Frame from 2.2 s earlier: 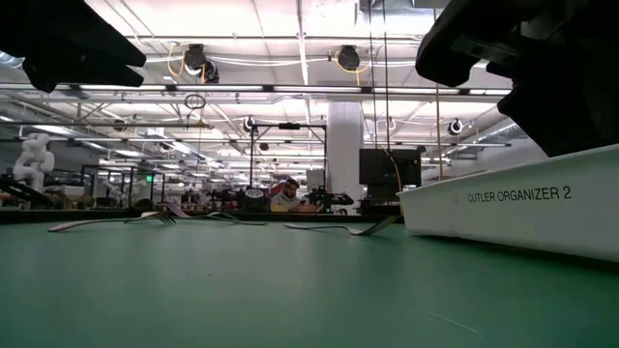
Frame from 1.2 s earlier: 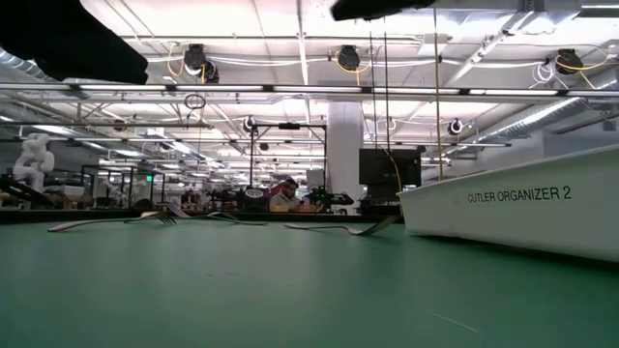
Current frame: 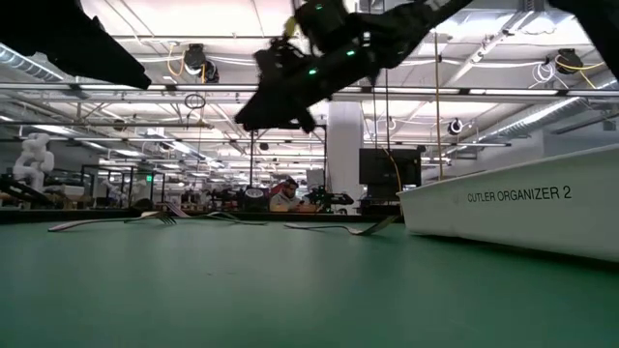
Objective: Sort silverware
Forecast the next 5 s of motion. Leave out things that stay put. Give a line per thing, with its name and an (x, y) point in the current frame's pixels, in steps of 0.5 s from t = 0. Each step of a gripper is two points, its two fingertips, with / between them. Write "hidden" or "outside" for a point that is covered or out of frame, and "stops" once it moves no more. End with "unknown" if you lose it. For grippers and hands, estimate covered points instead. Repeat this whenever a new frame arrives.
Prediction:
gold-tinted metal fork: (213, 216) (213, 216) (213, 216) (213, 216) (213, 216) (214, 216) (216, 202) (237, 156) (285, 100) (336, 57) (410, 40)
robot's left gripper: (149, 84)/(141, 75) (145, 89)/(135, 81) (107, 117)/(107, 110) (105, 118)/(105, 111) (105, 117)/(105, 110) (105, 117)/(105, 110) (105, 118)/(105, 110) (105, 118)/(105, 110) (107, 115)/(107, 107) (116, 106)/(114, 100) (123, 91)/(116, 82)
robot's right gripper: (236, 121)/(243, 127) (206, 170)/(215, 172) (214, 202)/(223, 202) (213, 213)/(222, 213) (217, 220)/(227, 219) (221, 221)/(224, 221) (222, 211)/(223, 211) (229, 156)/(229, 156) (286, 94)/(286, 94) (339, 64)/(339, 64) (414, 19)/(414, 19)

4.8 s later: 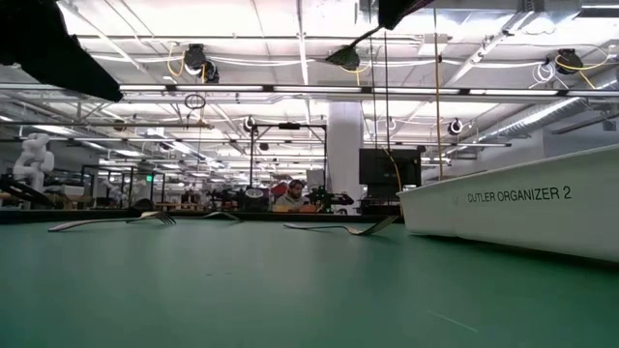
gold-tinted metal fork: (372, 33) (466, 51) (530, 114) hidden hidden hidden hidden hidden hidden hidden hidden
robot's left gripper: (121, 98)/(117, 91) (119, 88)/(107, 75) (107, 108)/(91, 96) (105, 109)/(89, 97) (103, 108)/(86, 95) (98, 109)/(78, 95) (96, 109)/(75, 94) (96, 109)/(75, 94) (98, 107)/(76, 94) (116, 103)/(103, 93) (87, 163)/(92, 159)
robot's right gripper: (383, 32)/(383, 32) (493, 33)/(493, 33) (568, 99)/(568, 99) (605, 158)/(605, 158) outside outside outside (606, 107)/outside (477, 69)/(498, 76) (357, 91)/(371, 97) (270, 55)/(284, 66)

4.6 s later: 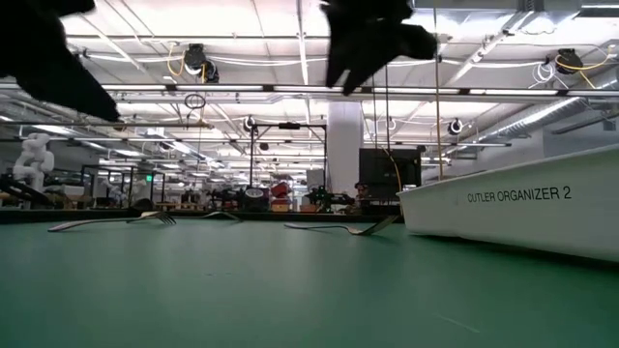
iridescent rainbow fork: hidden hidden hidden hidden hidden hidden (29, 66) hidden hidden hidden (172, 8)
robot's left gripper: (119, 118)/(114, 109) (73, 170)/(78, 165) outside outside outside outside outside outside outside outside outside
robot's right gripper: (332, 90)/(346, 96) (268, 43)/(281, 56) (268, 15)/(283, 33) (266, 21)/(283, 41) (264, 8)/(282, 30) outside/(285, 19) outside/(285, 4) outside outside outside outside

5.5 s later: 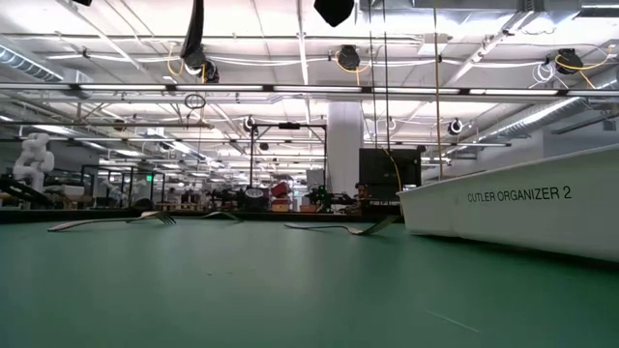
iridescent rainbow fork: (195, 19) (225, 10) (388, 12) (517, 12) (527, 8) (522, 25) (527, 35) (531, 42) (555, 122) (551, 161) hidden
robot's left gripper: outside outside outside outside outside outside outside (125, 42)/(125, 31) (121, 64)/(121, 53) stops
robot's right gripper: outside outside (354, 14)/(354, 14) (474, 29)/(474, 29) (499, 21)/(499, 21) (494, 36)/(494, 36) (536, 41)/(536, 41) (529, 30)/(529, 30) (590, 141)/(590, 141) outside outside

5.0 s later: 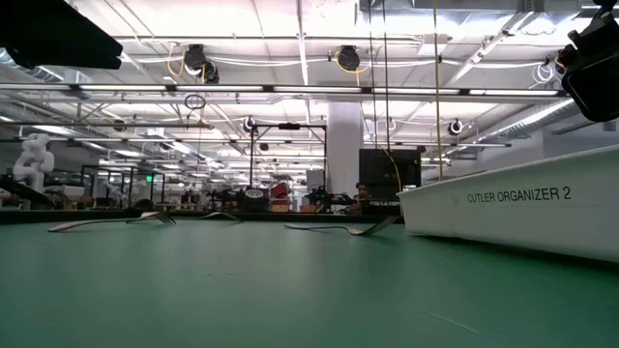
robot's left gripper: (121, 64)/(121, 52) (121, 64)/(121, 53) (118, 68)/(118, 57) (118, 64)/(117, 52) (116, 65)/(114, 56) (123, 61)/(122, 53) (130, 116)/(137, 116) (117, 159)/(126, 162) (122, 167)/(127, 166) (123, 166)/(127, 167) (133, 164)/(135, 165)
robot's right gripper: outside outside (612, 148)/outside (503, 40)/(511, 63) outside (317, 24)/(321, 35) (300, 100)/(303, 105) (235, 140)/(237, 143) (223, 165)/(227, 166) (285, 172)/(291, 175) (313, 201)/(321, 202)

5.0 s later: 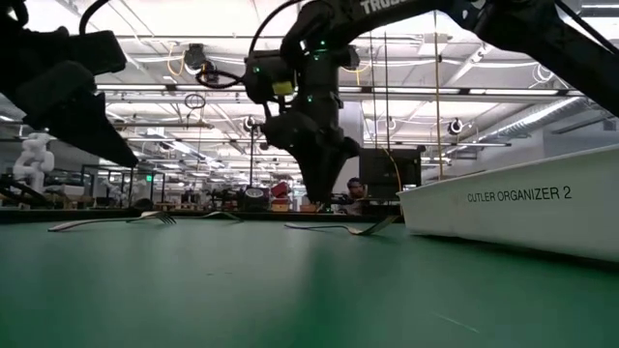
shiny metal fork: (345, 228) (345, 228) (345, 228) (333, 210) (296, 166) (322, 126) (405, 28) (546, 57) (569, 84) (570, 124) (567, 156)
robot's left gripper: (133, 164)/(135, 165) (134, 163)/(136, 164) (132, 165)/(134, 166) (133, 165)/(134, 166) (133, 165)/(134, 166) (130, 168)/(130, 169) (133, 166)/(134, 164) (139, 162)/(139, 157) (145, 157)/(148, 151) stops
robot's right gripper: (313, 201)/(321, 202) (331, 225)/(339, 224) (331, 236)/(338, 235) (331, 233)/(331, 233) (274, 171)/(274, 171) (335, 136)/(335, 136) (369, 17)/(369, 17) (599, 54)/(599, 54) (604, 90)/(604, 90) (611, 121)/(611, 121) (609, 185)/(609, 185)

